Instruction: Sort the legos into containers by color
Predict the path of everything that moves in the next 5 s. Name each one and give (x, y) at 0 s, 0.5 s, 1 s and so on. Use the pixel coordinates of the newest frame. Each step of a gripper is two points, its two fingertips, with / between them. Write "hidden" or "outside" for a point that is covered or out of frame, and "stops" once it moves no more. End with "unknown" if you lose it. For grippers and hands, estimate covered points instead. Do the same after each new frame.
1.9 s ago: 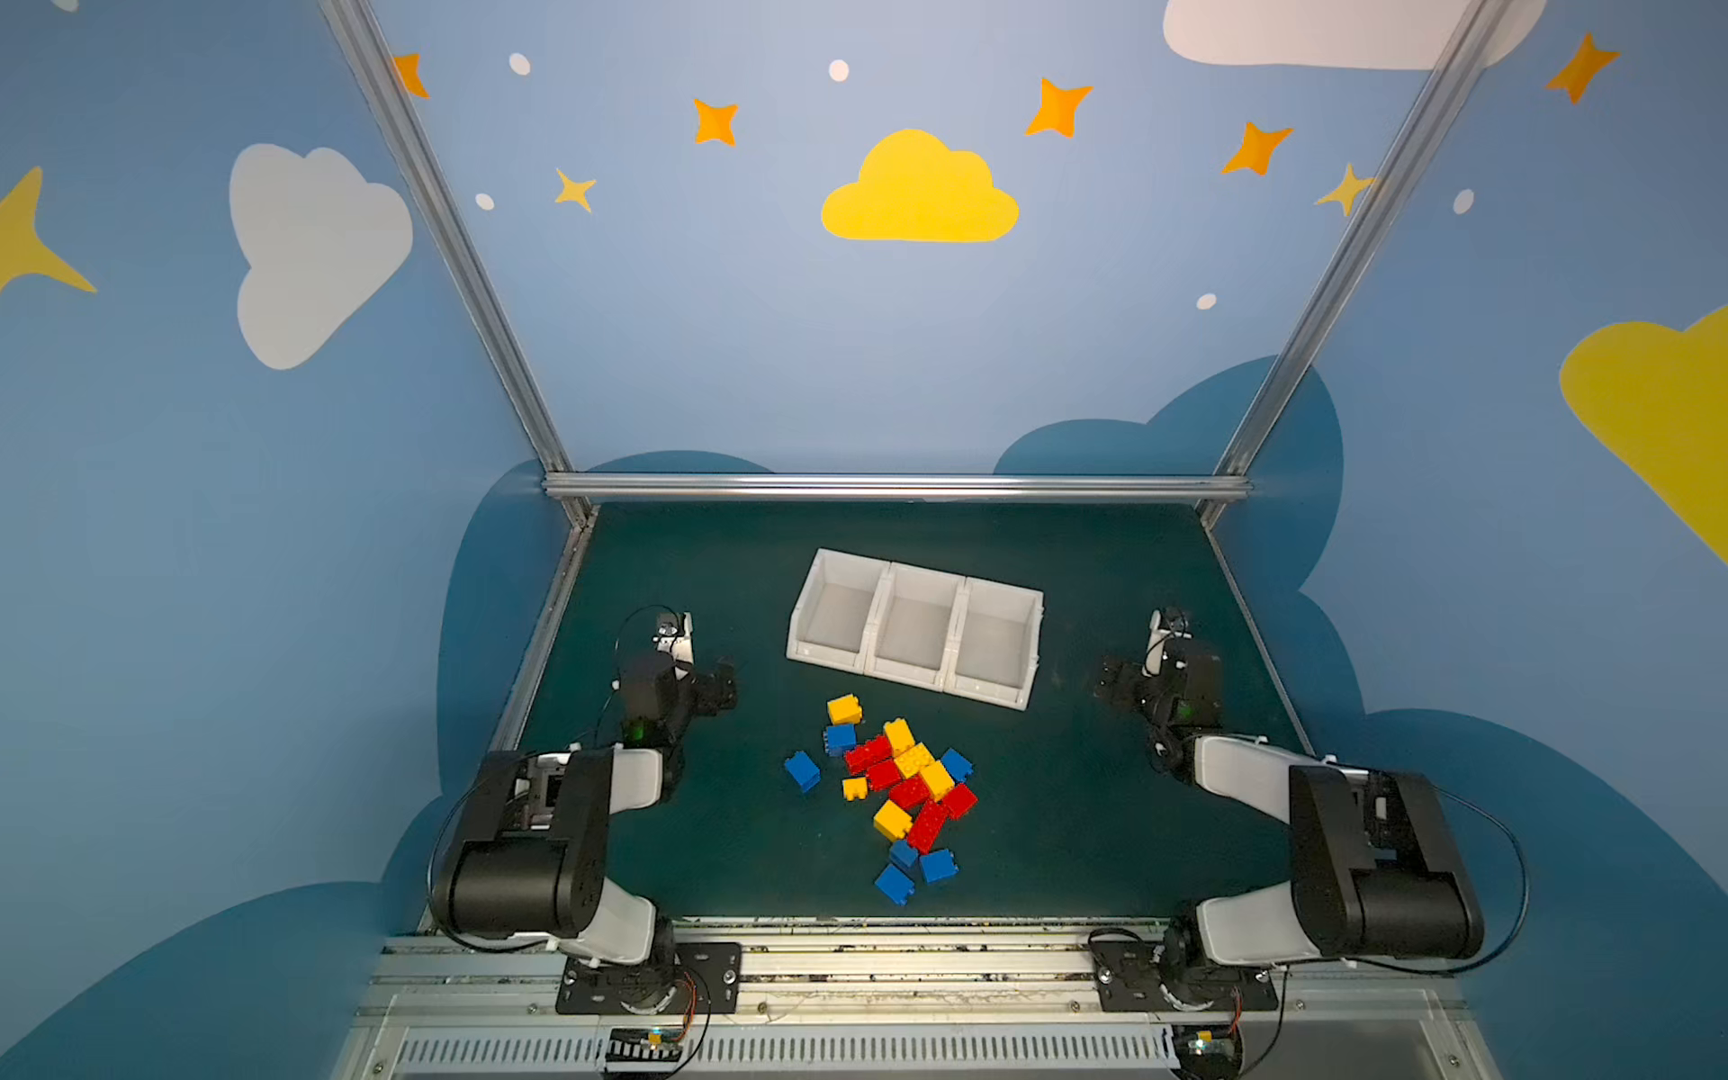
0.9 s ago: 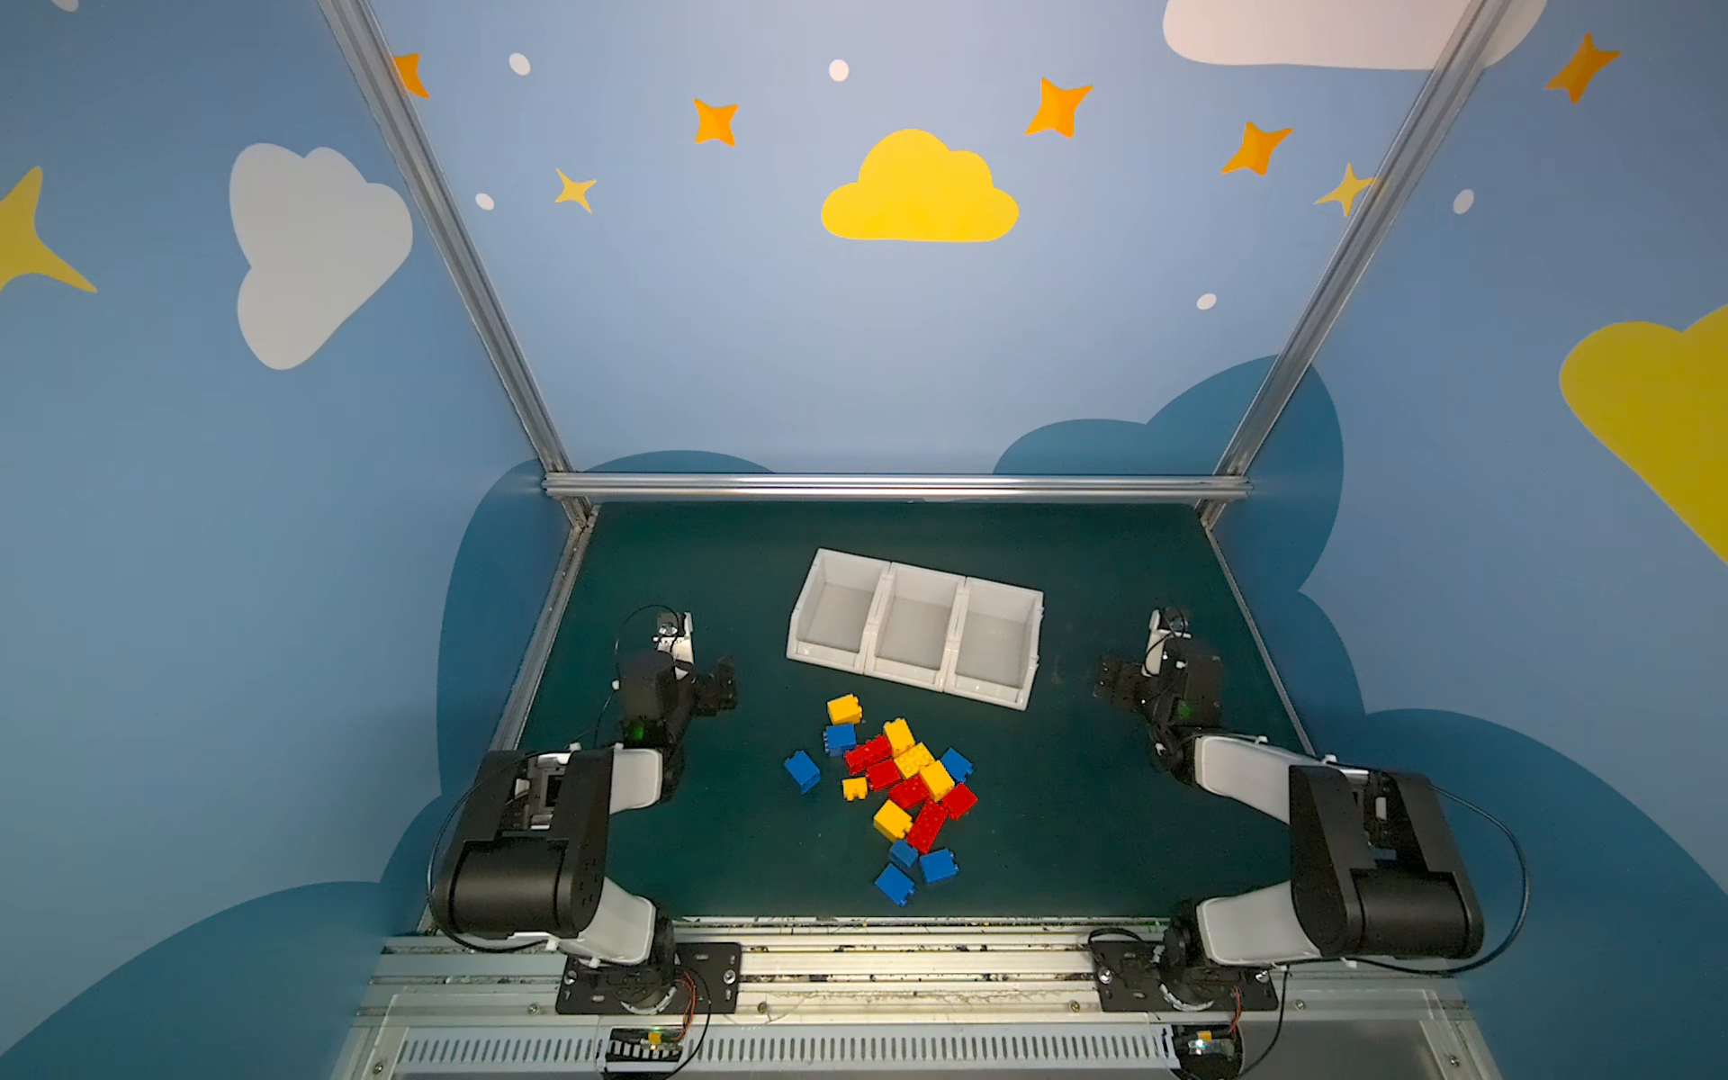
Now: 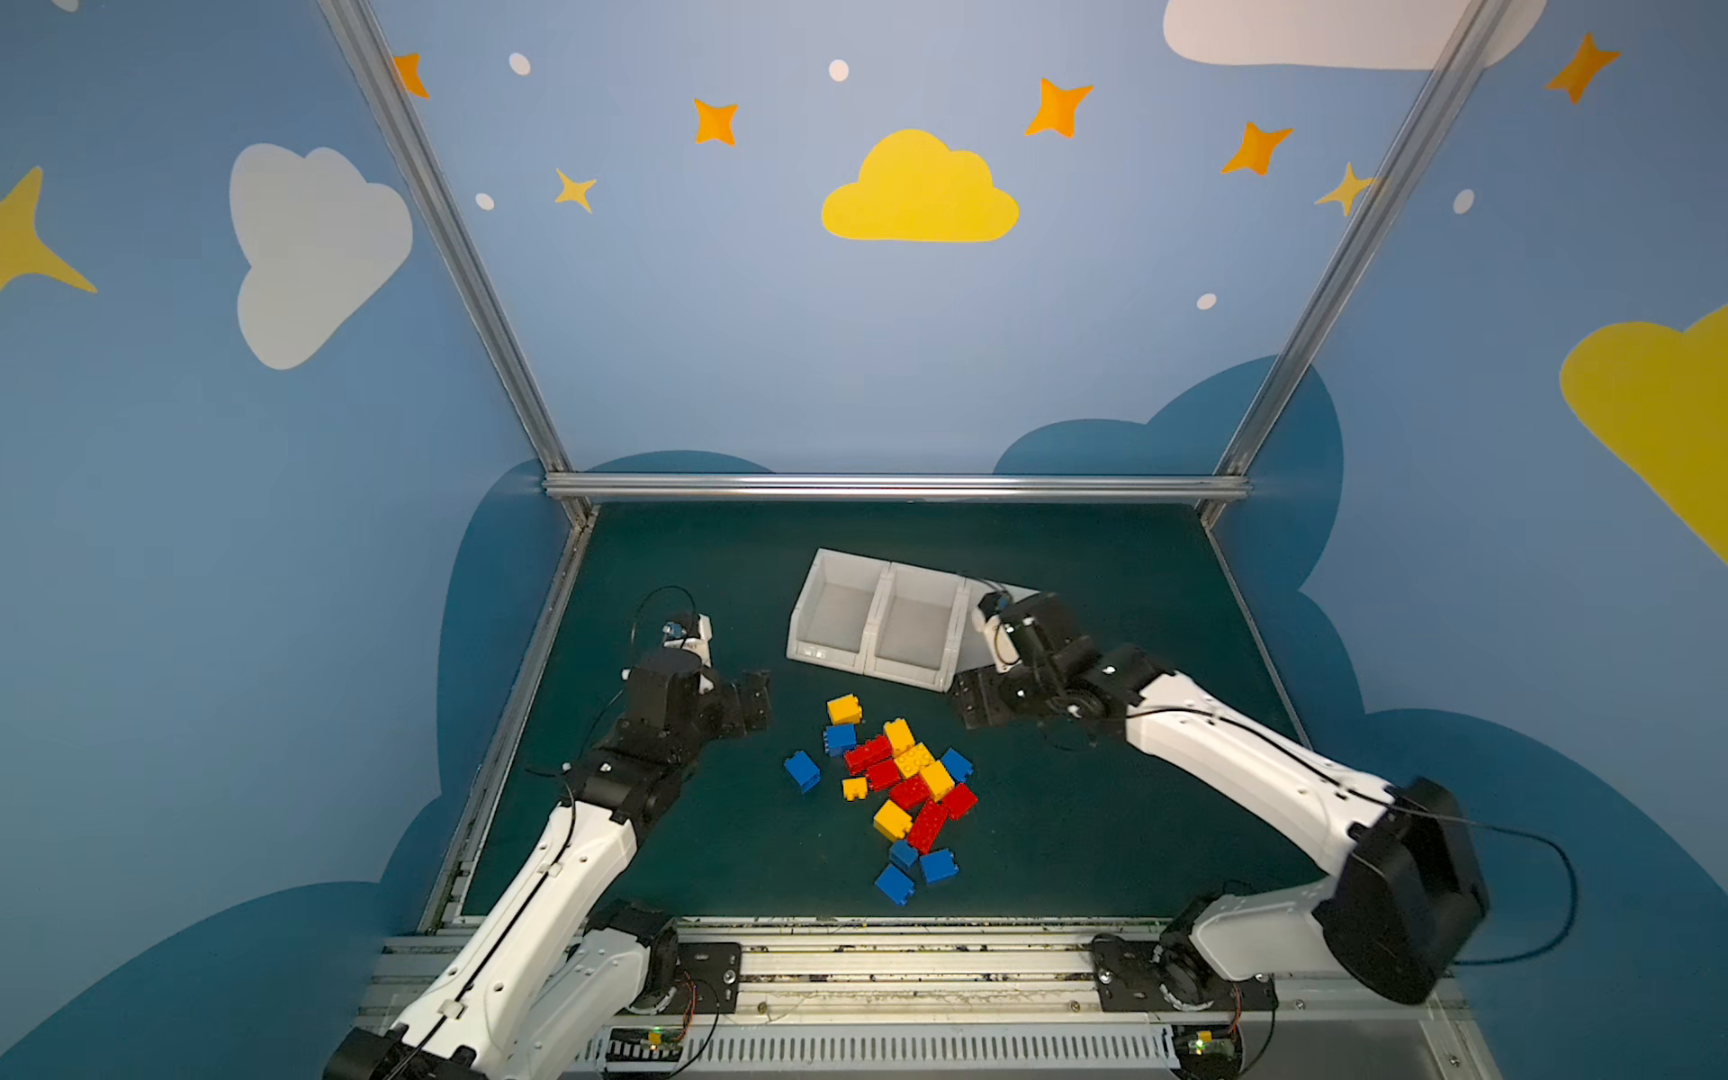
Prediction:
yellow lego brick: (899, 734) (899, 734) (899, 734) (899, 734) (899, 734) (899, 734) (899, 734) hidden (989, 657) stops
robot's left gripper: (697, 680)/(764, 677) (709, 718)/(774, 711) (715, 717)/(779, 710) (716, 720)/(780, 713) (717, 720)/(780, 712) (718, 723)/(781, 714) (718, 723)/(781, 714) (720, 722)/(782, 714) (725, 727)/(788, 720) (735, 733)/(796, 728) (779, 728)/(840, 735)
robot's right gripper: (955, 692)/(1007, 678) (878, 710)/(914, 702) (881, 729)/(916, 721) (887, 728)/(914, 722) (890, 727)/(918, 722) (894, 740)/(922, 733) (906, 731)/(925, 726) (984, 644)/(1004, 642) (978, 648)/(1011, 644) (986, 645)/(1023, 642) (1006, 695)/(1045, 694)

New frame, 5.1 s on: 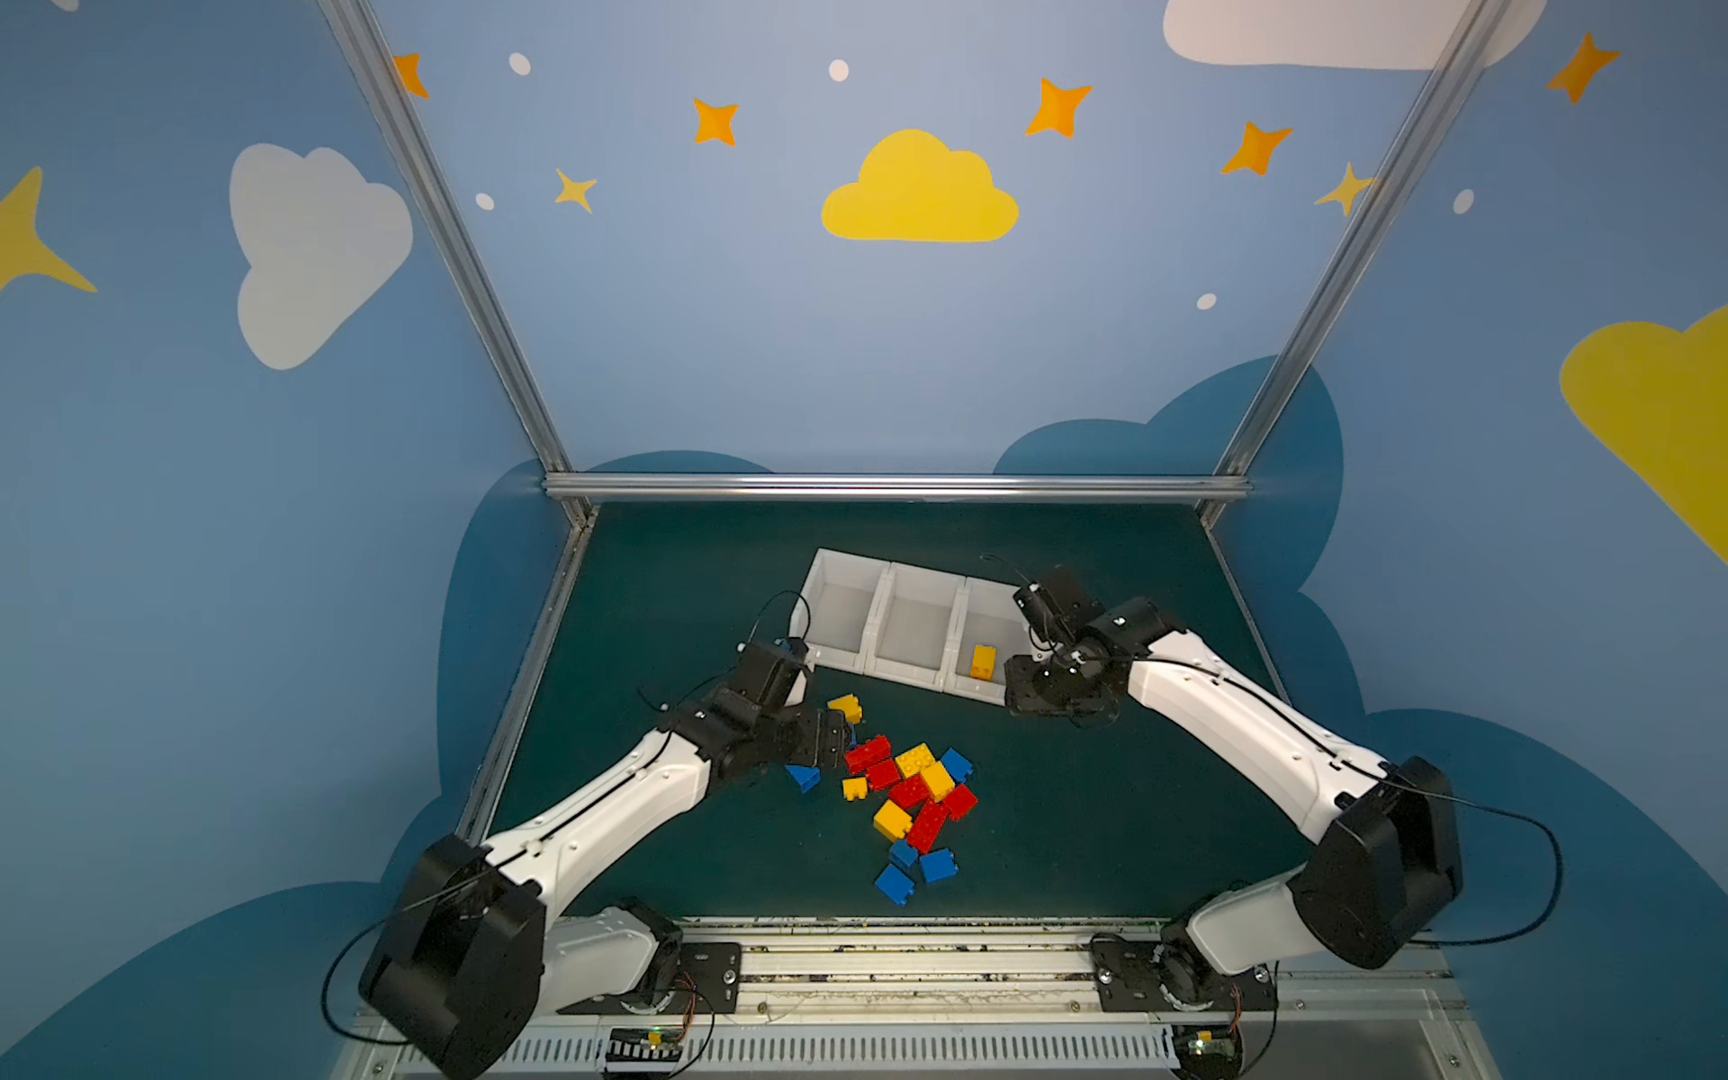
blue lego brick: (840, 740) (840, 740) hidden hidden hidden hidden hidden (915, 651) (915, 651) hidden hidden
robot's left gripper: (789, 731)/(846, 739) (814, 728)/(862, 732) (816, 733)/(854, 733) (820, 736)/(848, 737) (832, 692)/(858, 694) (903, 618)/(928, 622) (901, 620)/(937, 626) (852, 638)/(897, 644) (747, 679)/(801, 672) (704, 708)/(771, 693) (698, 717)/(764, 700)
robot's right gripper: (1009, 699)/(1048, 699) (1015, 712)/(1055, 713) (1014, 715)/(1053, 717) (1012, 712)/(1050, 714) (1006, 695)/(1044, 697) (1010, 694)/(1048, 696) (1017, 698)/(1055, 701) (1012, 709)/(1050, 710) (936, 745)/(978, 735) (860, 760)/(910, 740) (843, 761)/(892, 741)

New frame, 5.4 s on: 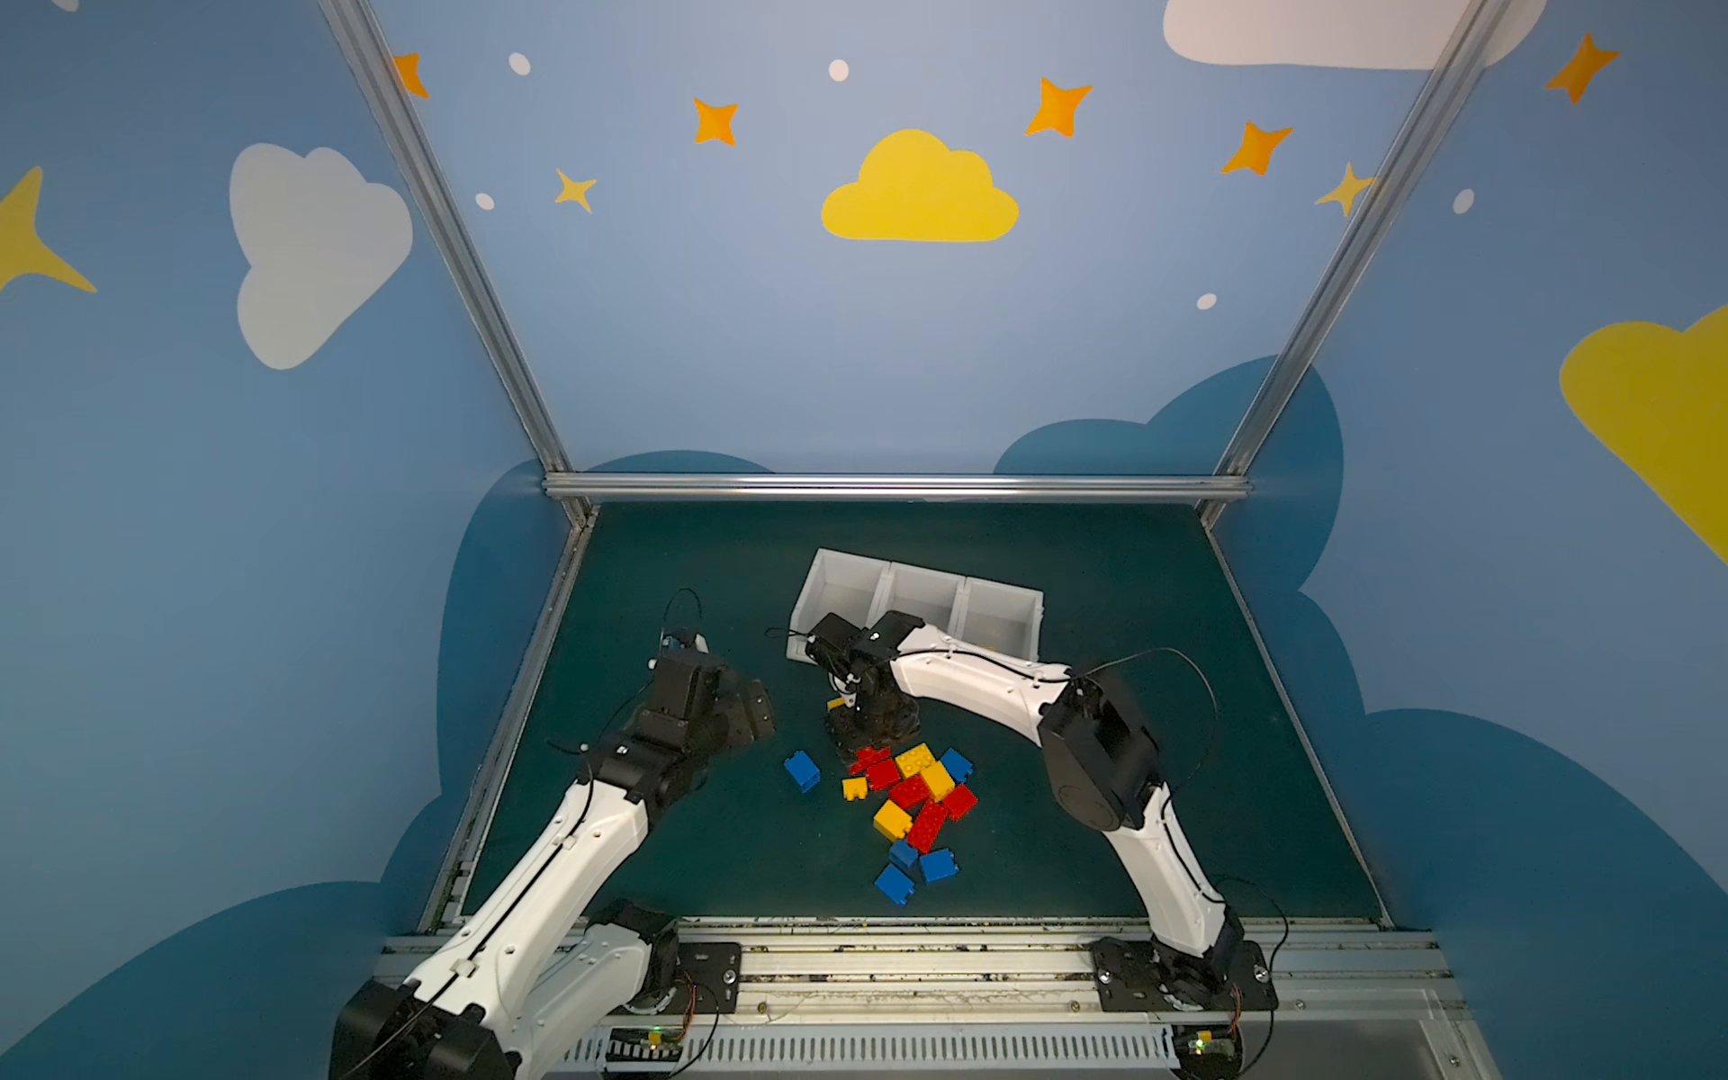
long red lego brick: (869, 756) (863, 738) hidden hidden hidden (826, 616) stops
yellow lego brick: (845, 710) hidden (845, 710) (845, 710) (845, 710) (845, 710) (845, 710) (845, 710) (853, 714) (861, 718) (904, 691)
robot's left gripper: (700, 717)/(766, 700) (699, 721)/(764, 704) (698, 720)/(764, 702) (699, 723)/(764, 704) (702, 725)/(766, 706) (722, 726)/(782, 711) (768, 725)/(824, 719) (809, 709)/(863, 706) (828, 708)/(876, 709) (849, 710)/(878, 712) (892, 681)/(920, 686)
robot's right gripper: (844, 761)/(886, 744) (850, 754)/(886, 738) (838, 614)/(873, 598) (823, 606)/(855, 589) (818, 603)/(857, 581) (858, 598)/(901, 575) (964, 697)/(1016, 688) (982, 725)/(1035, 723) (980, 724)/(1032, 723) (991, 723)/(1041, 724) (1015, 721)/(1065, 725)

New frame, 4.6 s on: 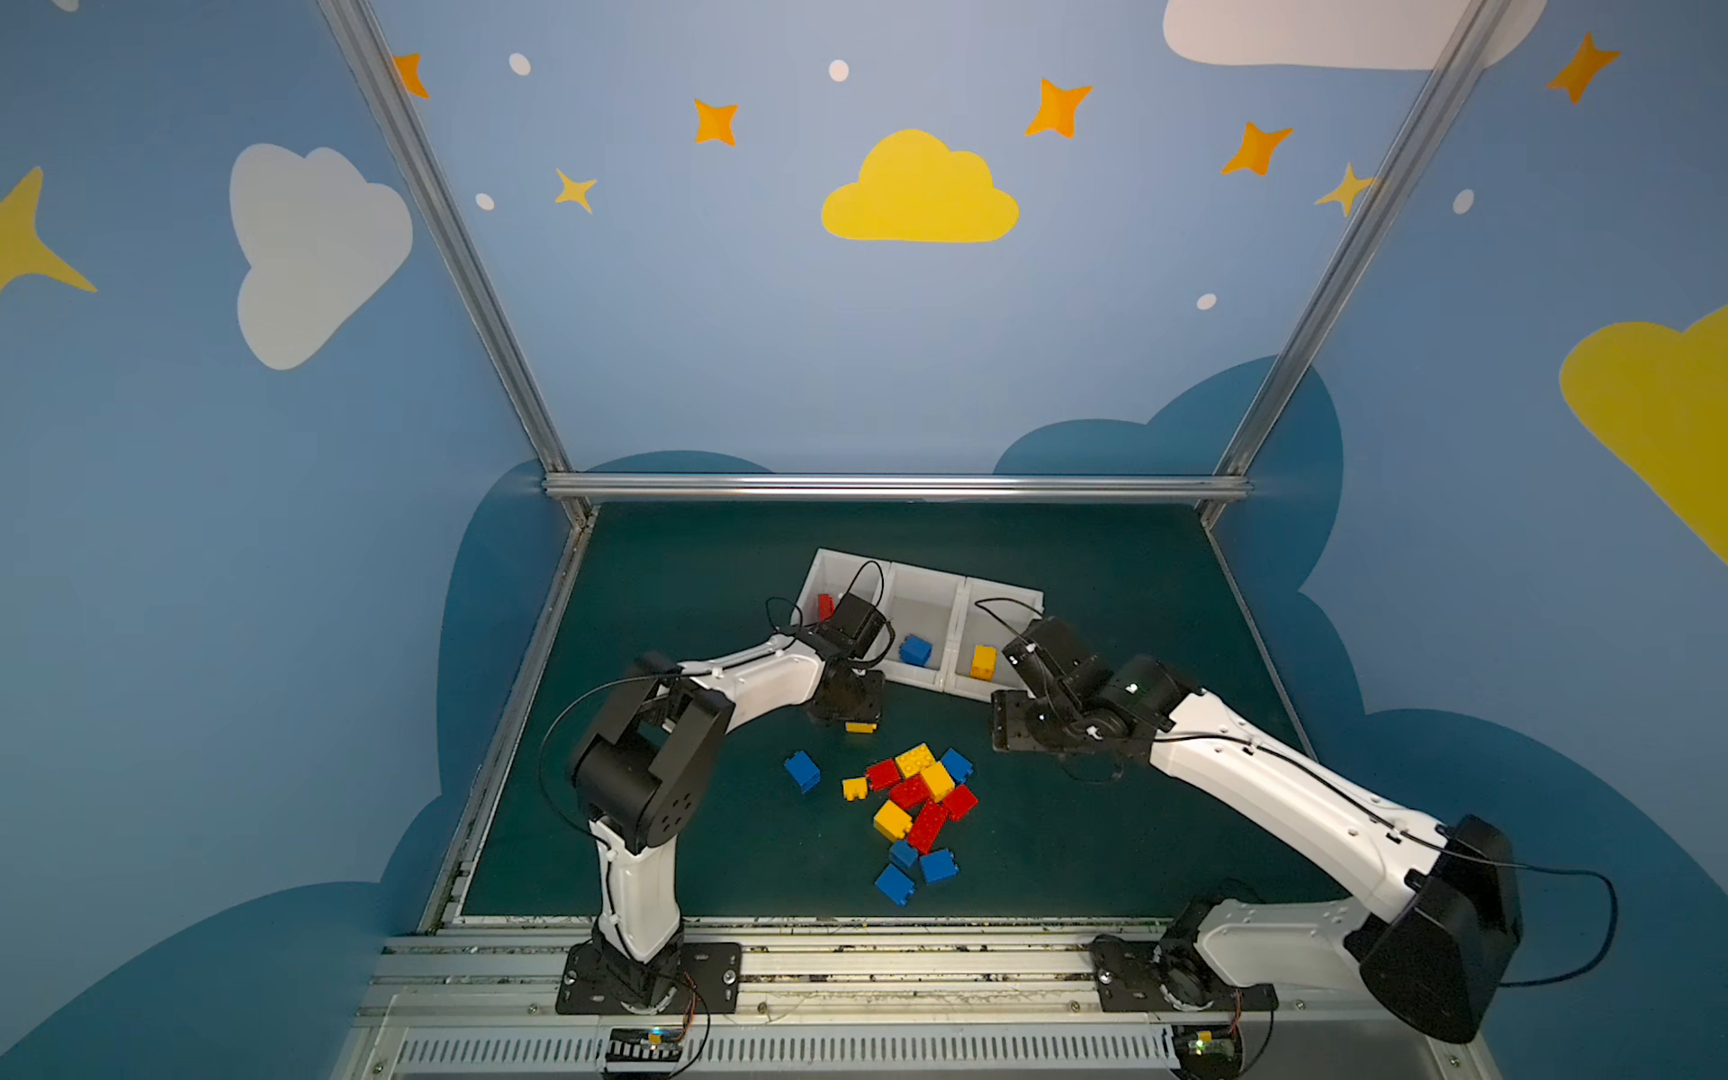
yellow lego brick: (861, 718) (904, 691) hidden hidden hidden (996, 634) (996, 634) (996, 634) (996, 634) hidden (996, 634)
robot's left gripper: (850, 710)/(878, 713) (914, 659)/(942, 665) (980, 620)/(1011, 628) (975, 622)/(1016, 634) (940, 614)/(983, 625) (803, 669)/(852, 670) (768, 698)/(818, 691) (767, 705)/(816, 697) (764, 711)/(813, 702) (758, 712)/(807, 704) (753, 721)/(802, 713)
robot's right gripper: (993, 723)/(1043, 725) (1027, 725)/(1077, 729) (1051, 730)/(1102, 734) (1050, 734)/(1103, 737) (1031, 748)/(1083, 748) (977, 768)/(1019, 765) (930, 778)/(964, 772) (929, 788)/(955, 782) (931, 782)/(950, 778) (948, 677)/(967, 674) (981, 633)/(999, 631)

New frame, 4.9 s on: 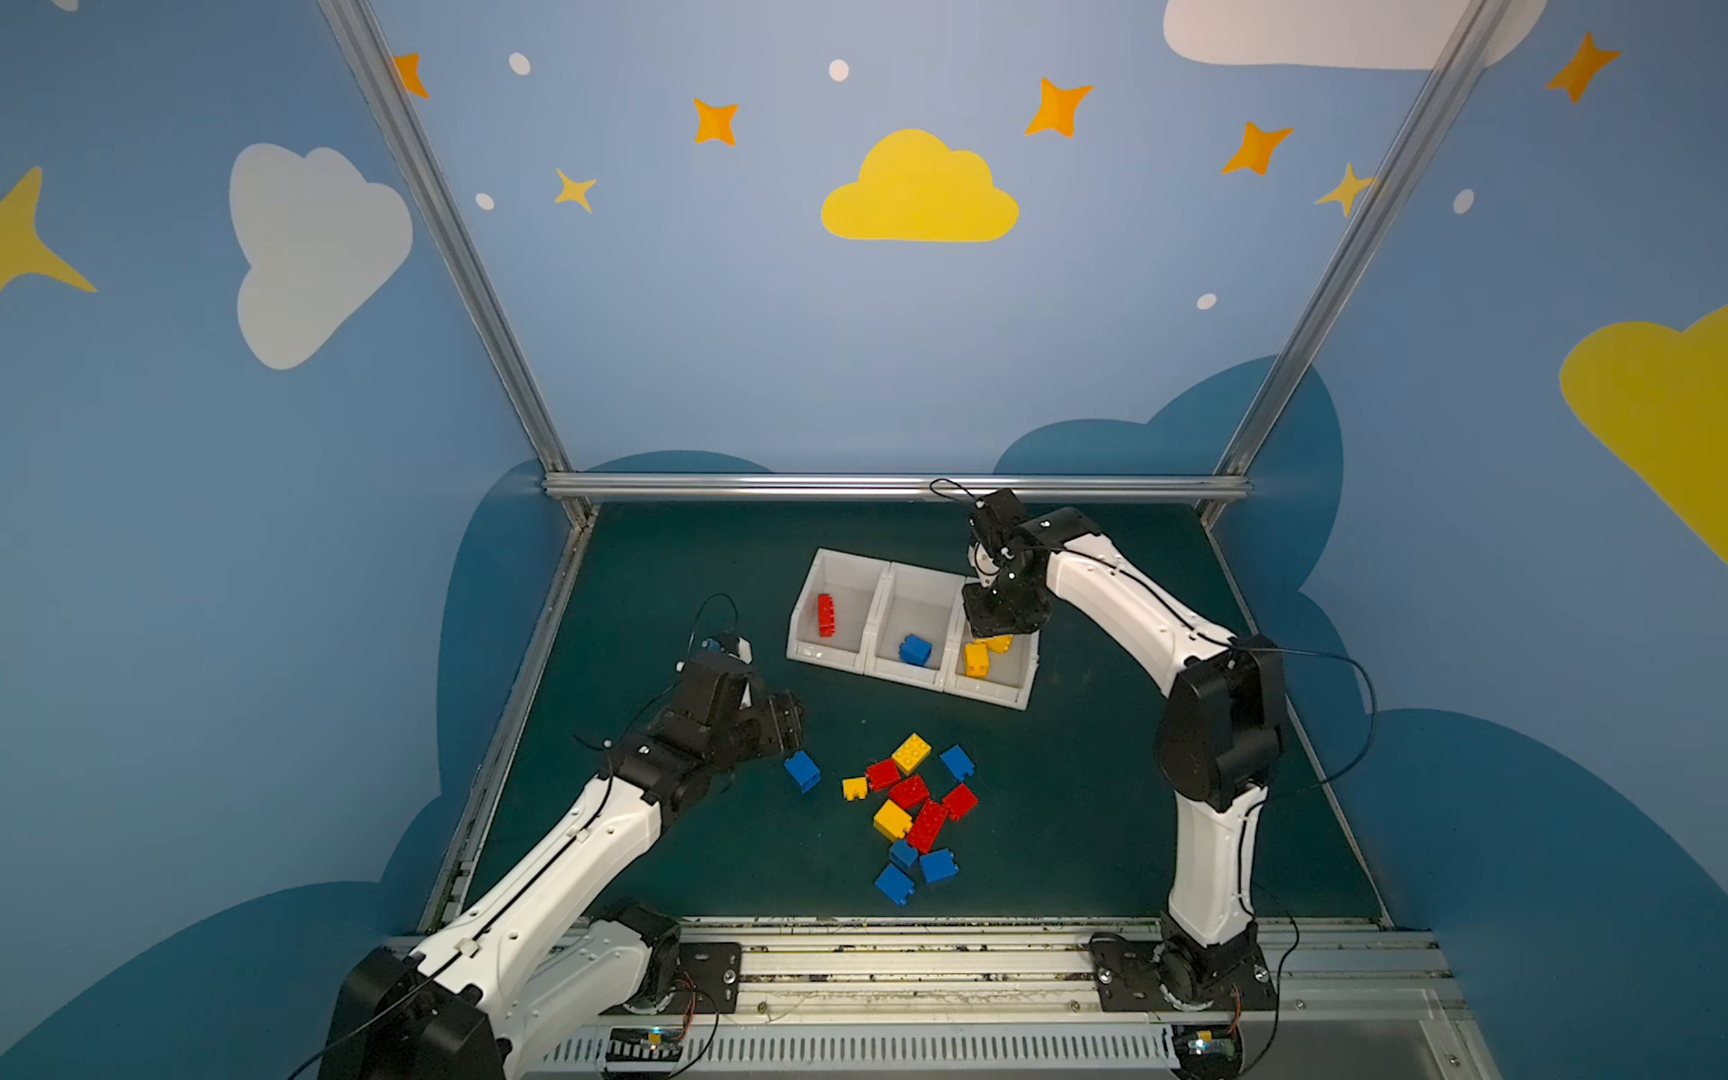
red lego brick: (883, 775) (883, 775) (883, 775) (883, 775) (883, 775) hidden hidden hidden hidden hidden (851, 624)
robot's left gripper: (753, 721)/(803, 712) (754, 723)/(804, 715) (776, 733)/(826, 732) (828, 737)/(876, 753) (864, 745)/(906, 770) (862, 753)/(898, 775) (862, 759)/(894, 781) (867, 764)/(886, 777) (849, 730)/(867, 737) (815, 616)/(833, 617) (828, 603)/(851, 603)
robot's right gripper: (978, 630)/(996, 628) (981, 632)/(1019, 627) (1003, 624)/(1047, 619) (1018, 674)/(1064, 673) (1025, 689)/(1072, 691) (1029, 700)/(1077, 703) stops

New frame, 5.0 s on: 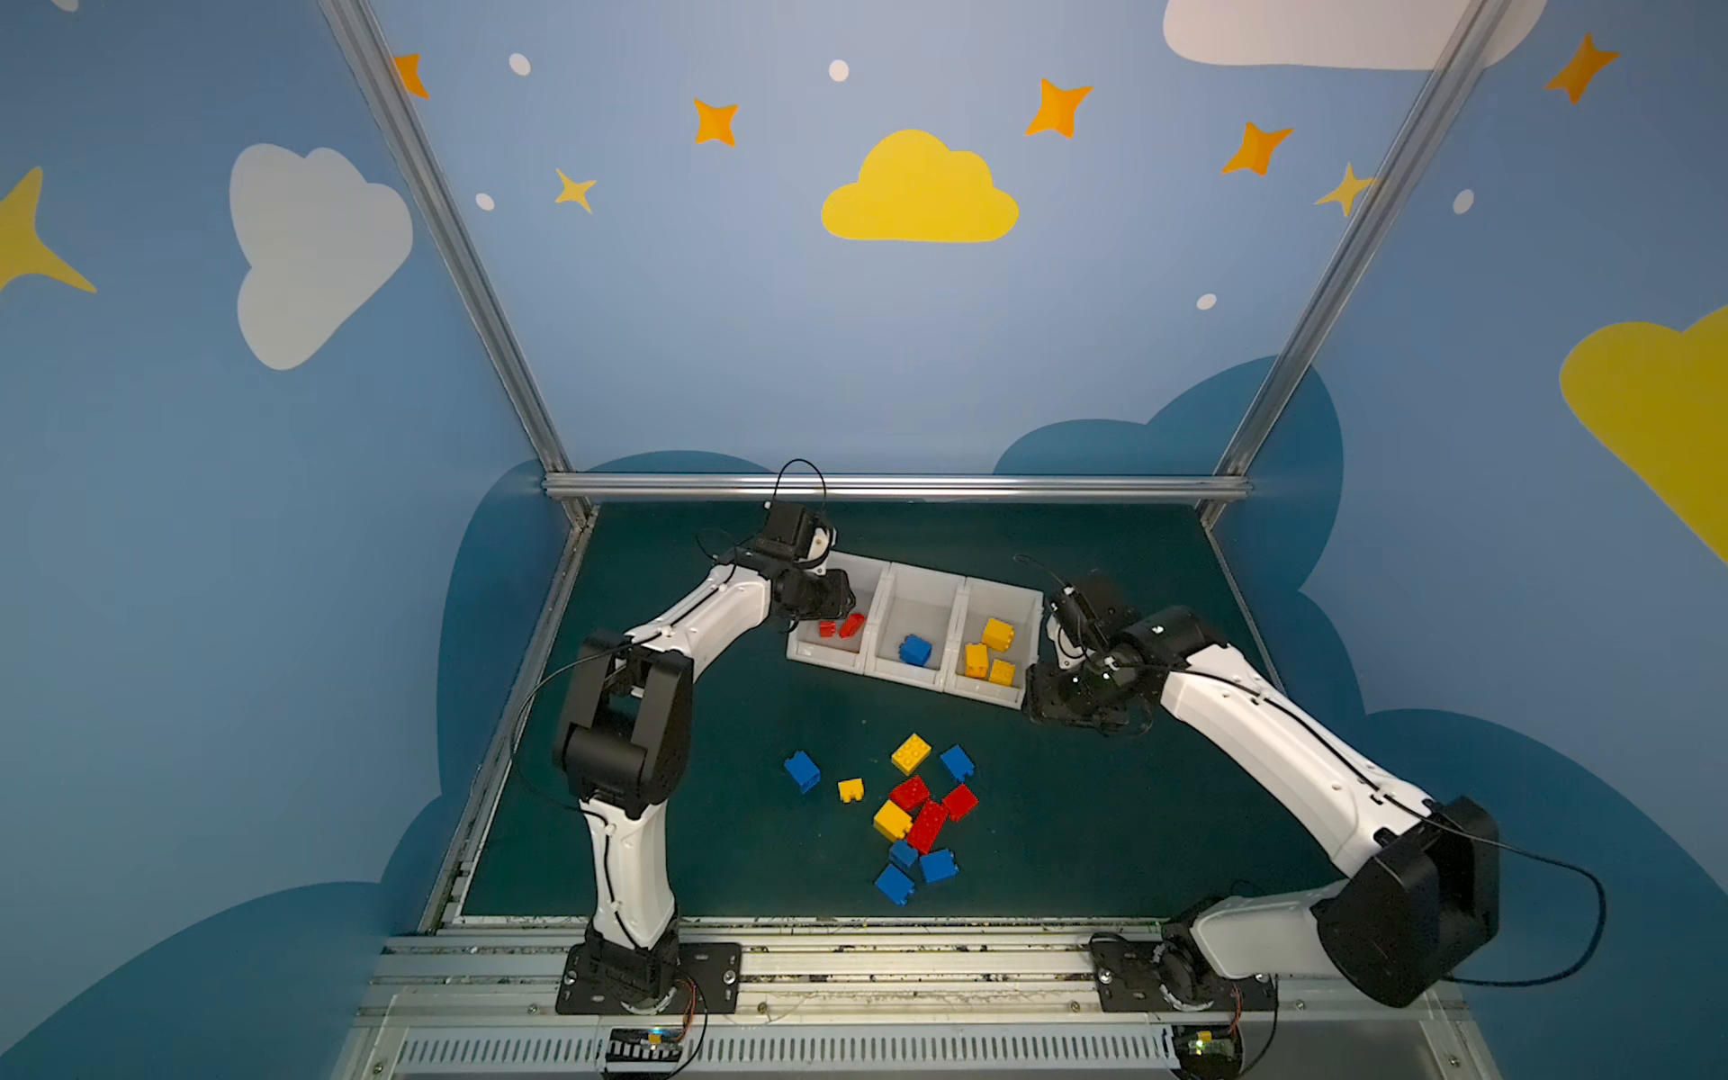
yellow lego brick: (910, 753) (910, 753) (910, 753) (910, 753) (905, 753) (901, 753) (898, 754) (897, 756) (898, 754) (915, 729) (980, 632)
robot's left gripper: (828, 602)/(852, 603) (820, 625)/(848, 624) (789, 685)/(822, 682) (761, 711)/(800, 706) (751, 725)/(792, 718) stops
robot's right gripper: (1026, 709)/(1070, 712) (1009, 713)/(1054, 712) (946, 749)/(988, 740) (905, 753)/(951, 744) (890, 755)/(937, 752) (878, 749)/(921, 748) (878, 748)/(907, 745) (885, 750)/(902, 747) (883, 749)/(902, 745) (891, 739)/(909, 734) (984, 618)/(1003, 618)

